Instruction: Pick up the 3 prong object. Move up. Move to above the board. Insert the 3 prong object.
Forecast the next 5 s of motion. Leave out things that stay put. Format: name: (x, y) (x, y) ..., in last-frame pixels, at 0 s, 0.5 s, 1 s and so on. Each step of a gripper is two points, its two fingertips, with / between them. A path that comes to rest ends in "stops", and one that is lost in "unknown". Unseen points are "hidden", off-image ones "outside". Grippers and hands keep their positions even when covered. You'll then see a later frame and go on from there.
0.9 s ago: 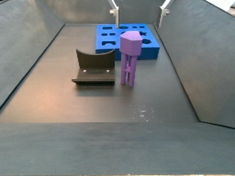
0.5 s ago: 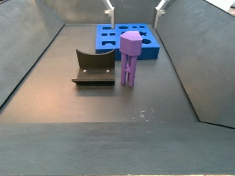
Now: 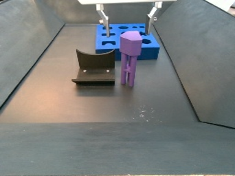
purple three-prong object: (130, 56) (130, 56) (130, 56) (130, 55) (129, 54) (130, 43) (132, 20) (132, 2) (133, 0) (132, 0) hidden
gripper: (111, 35)/(144, 34) (113, 46)/(144, 43) (119, 51)/(138, 49) (122, 51)/(136, 50) (123, 50)/(136, 49) (123, 36)/(137, 34) (122, 11)/(139, 9) outside outside outside outside

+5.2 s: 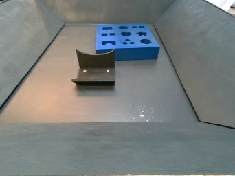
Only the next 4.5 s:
purple three-prong object: hidden (127, 0) (130, 0) (127, 0) (128, 0) (134, 4) (133, 9) (131, 15) (128, 22) (125, 31)
gripper: outside outside outside outside outside outside (131, 1)/(133, 4) (126, 6)/(129, 10) (125, 10)/(128, 13) (123, 22)/(124, 26)

